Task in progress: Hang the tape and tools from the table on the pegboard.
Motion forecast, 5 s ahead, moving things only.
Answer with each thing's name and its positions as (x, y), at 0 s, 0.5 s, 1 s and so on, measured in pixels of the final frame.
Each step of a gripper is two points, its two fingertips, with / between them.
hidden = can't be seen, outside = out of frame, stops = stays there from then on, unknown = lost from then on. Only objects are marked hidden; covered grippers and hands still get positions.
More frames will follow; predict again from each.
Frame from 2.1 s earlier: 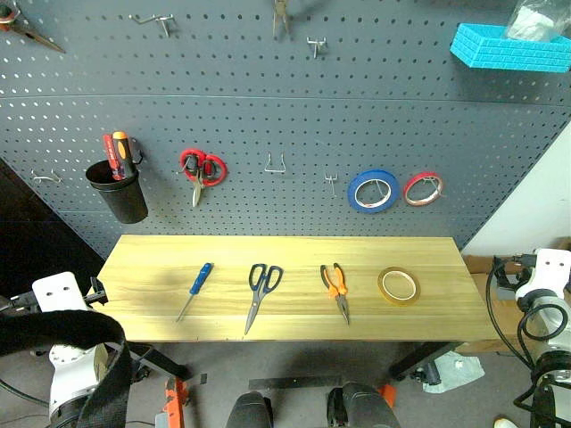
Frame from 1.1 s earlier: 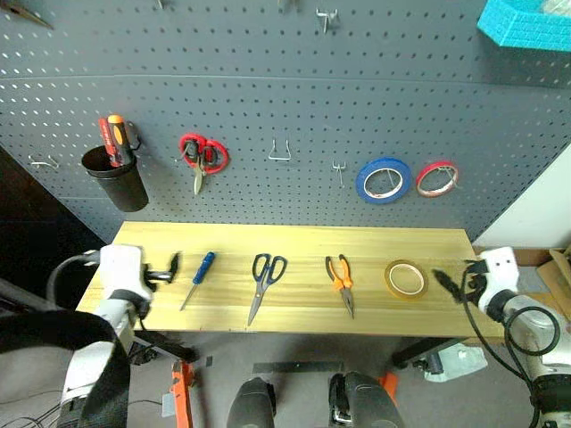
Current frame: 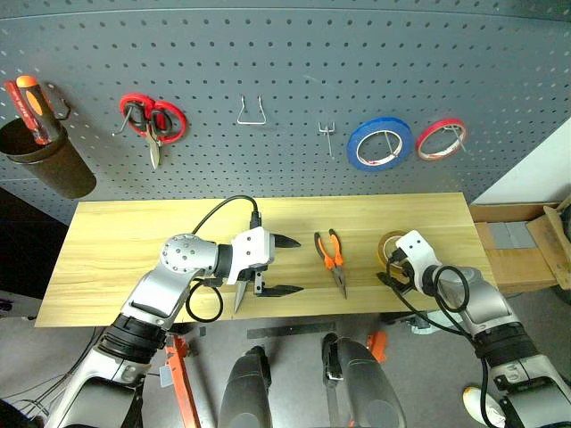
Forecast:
yellow tape roll: (399, 251) (399, 251) (385, 249) (350, 194) (330, 163) (327, 155) (316, 146) stops
orange-handled pliers: (332, 259) (332, 259) (332, 259) (330, 259) (329, 259) (329, 259) (327, 259) (326, 259) (326, 259) (322, 258) (296, 226)
left gripper: (302, 245)/(304, 288) (284, 242)/(289, 284) (262, 232)/(272, 272) (246, 211)/(264, 249) (246, 189)/(269, 224) (243, 176)/(269, 210) (230, 206)/(247, 245) (229, 226)/(238, 267) (229, 232)/(235, 273) (225, 234)/(233, 275) (200, 223)/(220, 258)
right gripper: (377, 274)/(403, 254) (384, 265)/(406, 259) (376, 268)/(385, 261) (335, 224)/(341, 215) (316, 195)/(322, 185) (315, 185)/(319, 176) (310, 241)/(330, 210) (311, 261)/(333, 241) (312, 268)/(338, 253) (315, 267)/(331, 260) (290, 235)/(300, 230)

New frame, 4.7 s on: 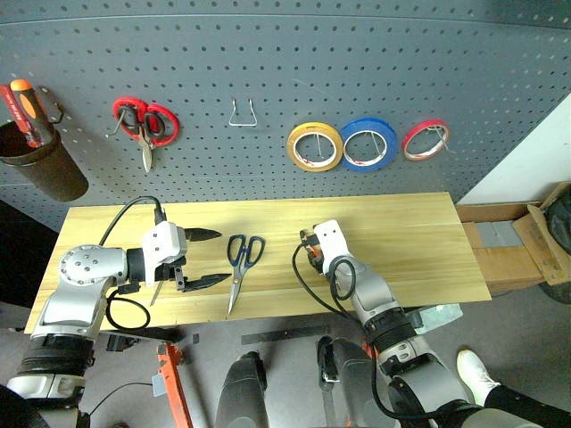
yellow tape roll: (315, 146) (317, 146) (321, 146) (327, 146) (335, 145) (337, 144) (343, 144) (348, 144) (352, 144) (344, 143) (340, 143)
orange-handled pliers: (319, 258) (280, 204) (234, 106) (196, 27) (210, 40) (219, 47) (243, 63) (266, 79) (285, 95) (279, 96) (274, 96)
blue-handled scissors: (242, 266) (243, 265) (245, 264) (248, 263) (252, 261) (252, 260) (256, 259) (260, 257) (261, 257) (259, 257) (256, 258)
blue screwdriver: (170, 264) (170, 264) (171, 262) (174, 259) (179, 256) (180, 254) (184, 252) (188, 249) (190, 248) (187, 249) (184, 251)
left gripper: (222, 235)/(232, 275) (185, 216)/(211, 247) (187, 192)/(218, 220) (189, 169)/(223, 194) (191, 152)/(227, 178) (194, 151)/(230, 178) (193, 150)/(229, 178) (191, 150)/(228, 178) (188, 153)/(225, 180) (185, 222)/(228, 237) (212, 265)/(256, 272)
right gripper: (316, 266)/(326, 261) (273, 214)/(284, 210) (220, 116)/(234, 112) (178, 37)/(194, 33) (192, 53)/(208, 49) (205, 60)/(220, 55) (228, 78)/(253, 62) (251, 95)/(285, 69) (280, 140)/(319, 103) (302, 218)/(324, 175) (313, 270)/(327, 224)

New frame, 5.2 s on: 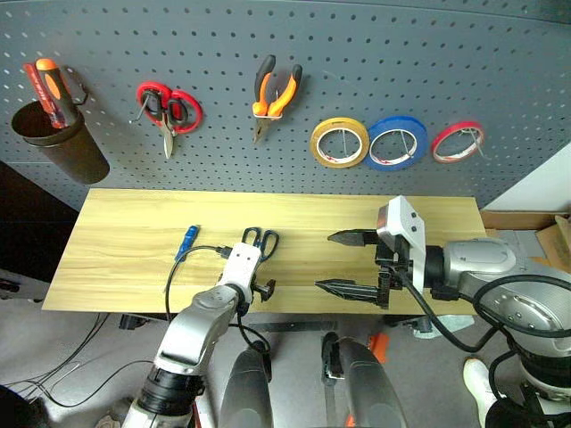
yellow tape roll: (339, 143) (335, 142) (335, 142) (332, 140) (335, 139) (336, 139) (336, 139) (330, 139) (333, 139) (330, 138) (326, 136)
orange-handled pliers: (273, 96) (267, 96) (267, 96) (263, 94) (265, 92) (266, 92) (267, 92) (260, 93) (265, 93) (260, 93) (253, 90)
blue-handled scissors: (255, 258) (252, 259) (244, 254) (226, 229) (204, 170) (157, 139) (143, 144) (144, 139) (155, 133) (152, 133) (142, 131)
blue screwdriver: (183, 251) (179, 254) (179, 254) (176, 254) (178, 253) (179, 252) (179, 252) (176, 253) (179, 251) (176, 253) (172, 256)
left gripper: (230, 276)/(274, 280) (237, 270)/(265, 270) (237, 267)/(244, 267) (215, 245)/(223, 247) (192, 191)/(202, 195) (156, 168)/(168, 171) (143, 175)/(159, 177) (130, 190)/(166, 191) (150, 235)/(193, 237) (157, 251)/(197, 252) (162, 247)/(189, 248)
right gripper: (314, 284)/(327, 238) (316, 280)/(329, 235) (314, 271)/(327, 226) (310, 252)/(325, 205) (301, 228)/(318, 174) (303, 221)/(318, 168) (304, 222)/(318, 169) (305, 225)/(320, 173) (301, 232)/(320, 191) (291, 233)/(316, 203) (286, 225)/(312, 197)

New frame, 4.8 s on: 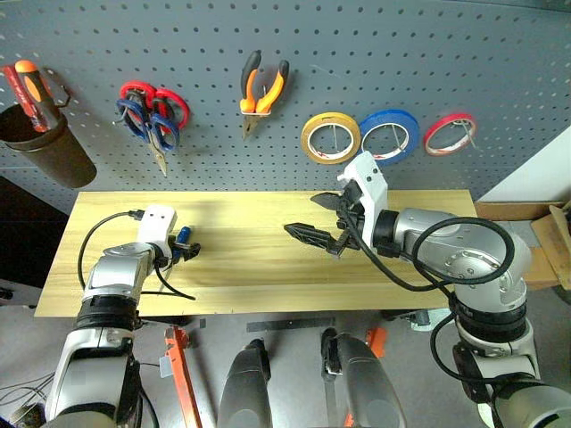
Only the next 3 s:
yellow tape roll: (331, 138) (319, 133) (328, 137) (338, 140) (343, 144) stops
orange-handled pliers: (260, 92) (242, 86) (257, 89) (272, 91) (280, 95) (279, 100) (284, 103)
blue-handled scissors: (151, 130) (128, 131) (145, 129) (162, 126) (172, 127) (175, 130) (183, 130)
blue screwdriver: (177, 252) (166, 262) (103, 181) (40, 100) (12, 47) (47, 75) (84, 123)
left gripper: (161, 245)/(198, 246) (163, 249)/(176, 251) (100, 166)/(109, 167) (38, 83)/(42, 83) (6, 27)/(13, 25) (9, 39)/(36, 29) (0, 59)/(29, 25)
right gripper: (284, 226)/(310, 198) (289, 223)/(316, 194) (287, 212)/(310, 177) (286, 202)/(303, 159) (285, 195)/(300, 148) (287, 195)/(303, 148) (292, 197)/(308, 149)

